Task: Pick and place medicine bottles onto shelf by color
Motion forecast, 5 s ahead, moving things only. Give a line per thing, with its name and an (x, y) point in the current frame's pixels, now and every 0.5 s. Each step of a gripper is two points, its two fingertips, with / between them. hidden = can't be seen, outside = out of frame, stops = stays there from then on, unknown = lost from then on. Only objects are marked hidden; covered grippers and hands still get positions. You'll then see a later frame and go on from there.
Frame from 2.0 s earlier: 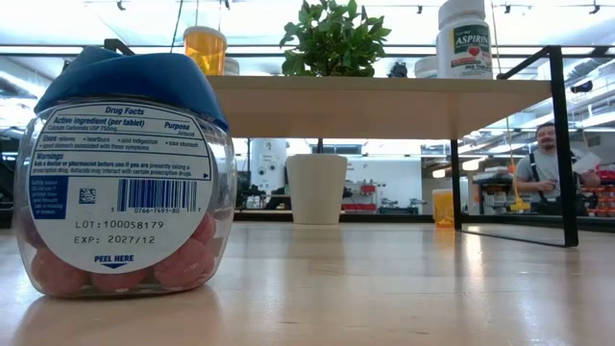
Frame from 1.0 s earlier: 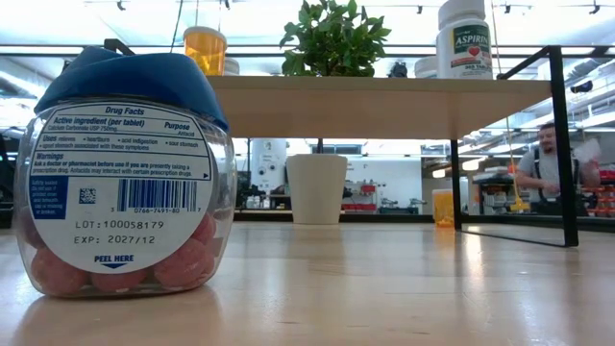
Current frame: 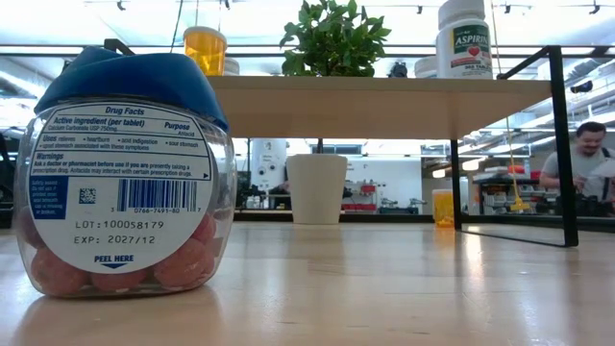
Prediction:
clear antacid bottle with blue lid: (126, 177) (107, 206) (87, 234) (69, 255) (67, 255) (67, 255) (133, 237) (199, 219) (229, 211) (243, 207) (258, 201)
black robot gripper: outside outside outside (104, 74)/(174, 125) (71, 106)/(149, 44) (62, 183)/(101, 163) outside outside outside outside outside

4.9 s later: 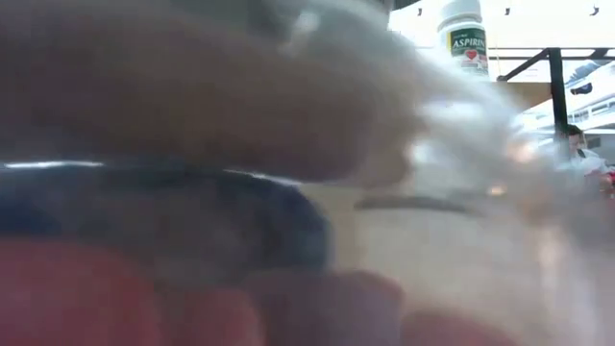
clear antacid bottle with blue lid: (259, 202) (250, 197) (269, 168) (279, 163) stops

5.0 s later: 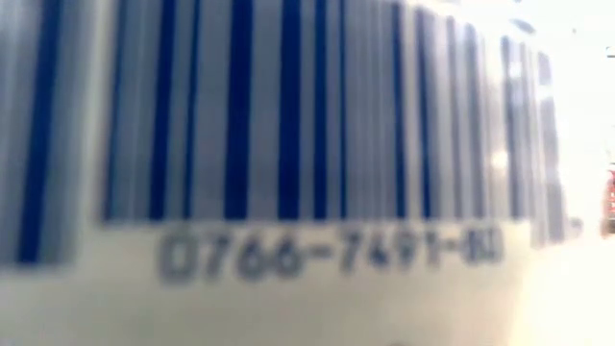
clear antacid bottle with blue lid: (279, 163) (283, 165) (296, 172) (289, 167) (288, 165) (236, 153) (240, 87) (307, 6) (302, 27) (287, 66) (296, 74)
black robot gripper: outside outside outside outside outside outside outside outside outside (295, 54)/(279, 60) (299, 62)/(288, 67)

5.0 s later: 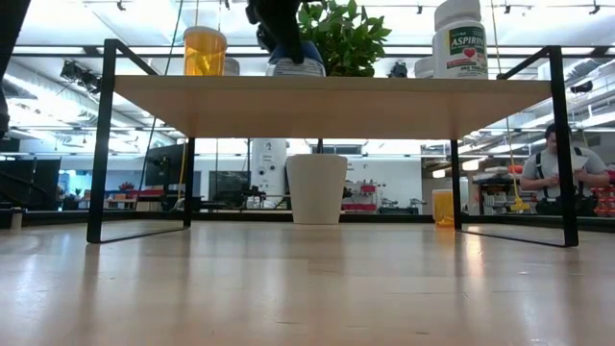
black robot gripper: (299, 62)/(288, 67) (298, 63)/(289, 68) (297, 63)/(290, 69) (296, 60)/(292, 65) (298, 44)/(293, 47) outside outside outside outside outside outside

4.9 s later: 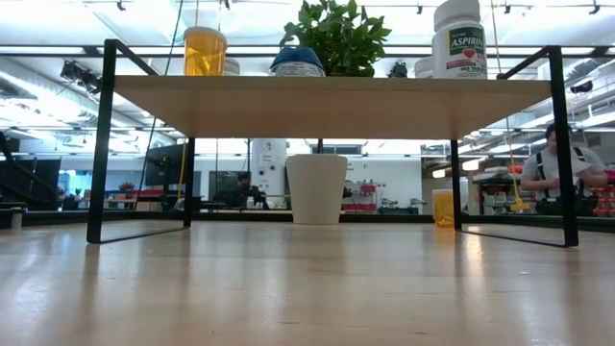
pink bottle with white cap: hidden hidden hidden hidden hidden hidden hidden (287, 2) (294, 8) (298, 14) hidden

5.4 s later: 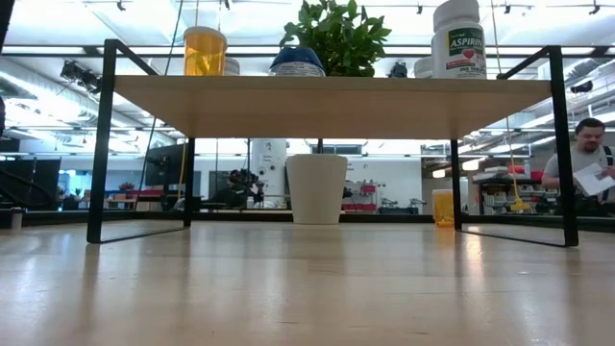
pink bottle with white cap: hidden hidden (302, 19) (295, 47) (299, 56) (294, 55) (294, 54) (289, 53) stops
black robot gripper: outside outside outside (289, 32)/(307, 35) (292, 44)/(307, 46) (287, 56)/(297, 57) (287, 54)/(297, 55) (281, 53)/(291, 55) (281, 47)/(292, 55) (294, 3)/(311, 26) outside

